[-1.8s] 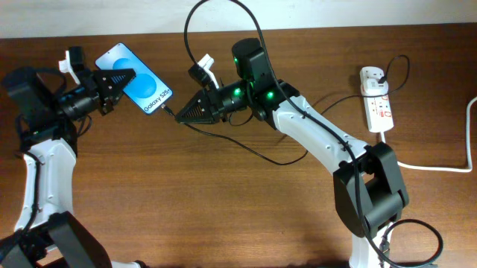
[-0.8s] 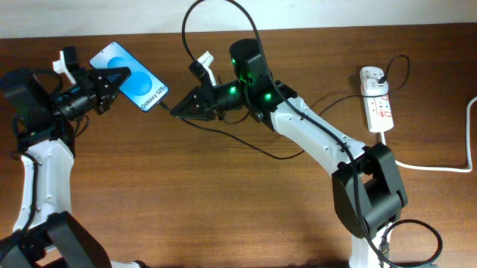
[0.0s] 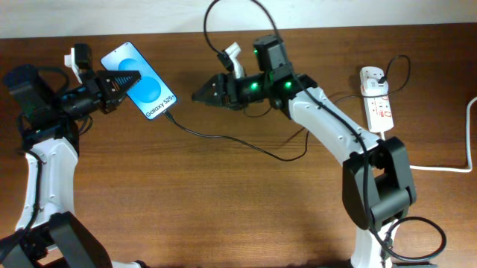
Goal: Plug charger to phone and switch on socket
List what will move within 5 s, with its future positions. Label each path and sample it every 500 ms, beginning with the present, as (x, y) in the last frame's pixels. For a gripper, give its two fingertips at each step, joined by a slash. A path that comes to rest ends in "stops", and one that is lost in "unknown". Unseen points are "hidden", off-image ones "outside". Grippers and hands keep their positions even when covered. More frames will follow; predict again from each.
blue-screen smartphone: (139, 80) (136, 77) (138, 77) (137, 76) (142, 83) (146, 86) (148, 82) (149, 86) (151, 94) (192, 107) (222, 133)
black charging cable: (304, 153) (302, 153) (302, 153) (301, 153) (302, 157) (304, 158) (306, 157) (306, 154) (305, 150) (327, 153) (328, 155)
robot's left gripper: (140, 74)/(140, 74) (138, 71)/(137, 71) (140, 71)/(140, 71) (140, 71)/(140, 70) (146, 82)/(146, 82) (151, 82)/(151, 82) (152, 80)/(152, 80) (143, 72)/(143, 71) (154, 88)/(154, 88) (202, 98)/(202, 98) (229, 128)/(229, 128)
robot's right gripper: (194, 97)/(205, 101) (177, 126)/(178, 125) (169, 116)/(169, 116) (167, 114)/(167, 114) (169, 122)/(169, 122) (170, 120)/(170, 120) (172, 119)/(173, 119) (177, 96)/(183, 100) (239, 98)/(254, 97) (287, 94)/(316, 90) (316, 83)/(362, 77)

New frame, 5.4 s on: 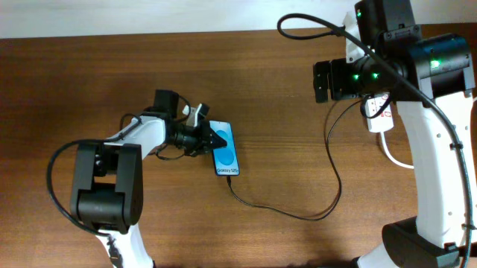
blue-screen smartphone: (224, 148) (228, 151) (231, 154) (233, 157) (233, 159) stops
robot's left gripper: (227, 144)/(227, 143) (237, 152)/(237, 152) (236, 152)/(237, 152) (231, 155)/(239, 152) (227, 159)/(237, 155) (224, 158)/(234, 154) (218, 159)/(230, 154) (210, 159)/(226, 152) (145, 158)/(177, 147) (70, 253)/(121, 233) (70, 252)/(121, 232)
robot's right gripper: (317, 85)/(363, 80) (317, 87)/(362, 83) (317, 87)/(362, 83) (315, 87)/(360, 84) (315, 87)/(361, 84) (316, 89)/(361, 85) (315, 91)/(360, 87) (314, 93)/(358, 89) (322, 97)/(367, 92) (328, 101)/(376, 98) (381, 141)/(434, 156)

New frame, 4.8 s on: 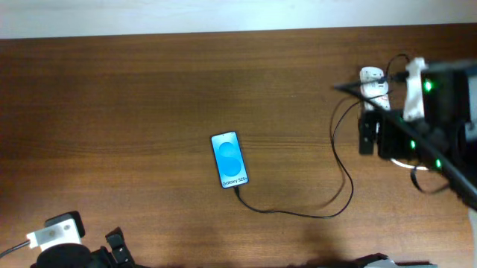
robot's right gripper: (362, 126)/(417, 125) (439, 149)/(439, 149) (403, 118)/(403, 118) (395, 95)/(395, 96) (384, 96)/(384, 96) (387, 95)/(387, 95) (385, 96)/(385, 96) (385, 95)/(385, 95) (384, 97)/(384, 97) (379, 101)/(379, 101) (424, 112)/(425, 113)

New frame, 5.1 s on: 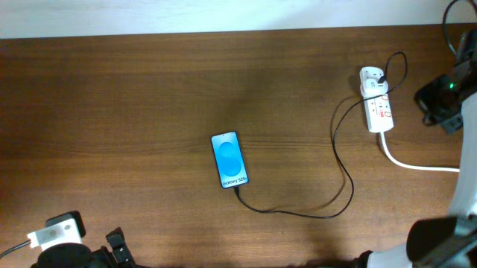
robot's right gripper: (428, 115)/(428, 115) (341, 146)/(342, 146) (389, 164)/(389, 164) (405, 197)/(464, 201) (405, 197)/(465, 201) (459, 252)/outside outside (393, 152)/(431, 158) (374, 147)/(405, 152) (358, 156)/(388, 166) (354, 158)/(391, 164)

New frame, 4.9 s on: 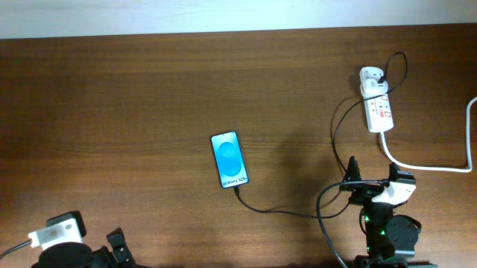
robot's left gripper: (70, 253)/(121, 232) (70, 253)/(121, 232) (66, 251)/(115, 229) (100, 211)/(138, 192) (129, 174)/(162, 167) (118, 173)/(154, 164) (123, 170)/(163, 167) stops

